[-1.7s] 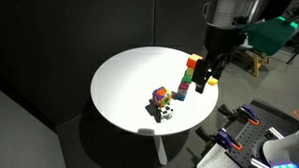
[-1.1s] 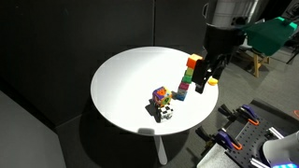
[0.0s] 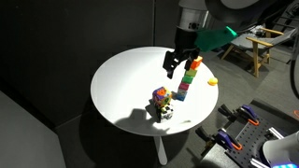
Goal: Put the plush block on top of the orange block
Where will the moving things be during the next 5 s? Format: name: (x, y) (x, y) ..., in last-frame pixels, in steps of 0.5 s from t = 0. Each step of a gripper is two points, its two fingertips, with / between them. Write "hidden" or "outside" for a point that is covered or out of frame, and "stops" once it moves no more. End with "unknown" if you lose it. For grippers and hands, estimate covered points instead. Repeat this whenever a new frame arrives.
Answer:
black robot gripper: (170, 77)/(187, 69) (168, 77)/(185, 69) (166, 76)/(182, 69) (163, 77)/(179, 70) (160, 82)/(175, 75) (158, 89)/(172, 82) (156, 95)/(170, 88) (157, 97)/(170, 90) (157, 98)/(169, 91) (157, 98)/(168, 92) (157, 97)/(166, 93)

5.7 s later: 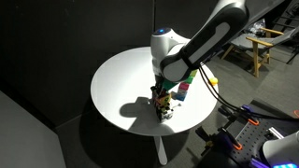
multicolored plush number block: (162, 98) (163, 91) (164, 83) (168, 74) (176, 66) (180, 59) (185, 51) (189, 49) (191, 46) (192, 43) (193, 41)
black robot gripper: (158, 97)/(164, 93) (159, 89)/(165, 86) (160, 80)/(167, 76) (165, 70)/(172, 67) (173, 61)/(181, 58) (179, 53)/(187, 50) (185, 44)/(193, 41) (189, 42)/(198, 38) (190, 39)/(198, 36) (190, 37)/(198, 34) (190, 36)/(198, 33)

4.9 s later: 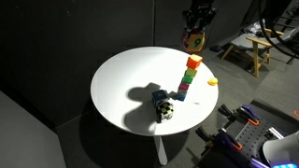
multicolored plush number block: (193, 41) (193, 43) (194, 44) (194, 45) (194, 46) (195, 47) (195, 48) stops
black robot gripper: (190, 35)/(198, 33) (190, 37)/(198, 34) (190, 38)/(198, 36) (190, 40)/(199, 37) (190, 41)/(198, 39) (190, 43)/(198, 40) (190, 44)/(199, 41) (191, 45)/(199, 42) (191, 46)/(199, 43) (191, 46)/(200, 43) (189, 47)/(203, 42)

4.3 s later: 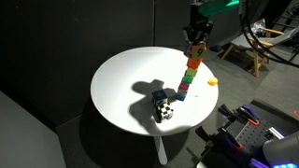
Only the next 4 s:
black robot gripper: (191, 46)/(199, 43) (190, 47)/(202, 42) (189, 47)/(204, 41) (187, 47)/(206, 40) (187, 45)/(206, 38) (188, 41)/(206, 35) (187, 37)/(205, 32) (185, 38)/(204, 33) (187, 43)/(205, 37)

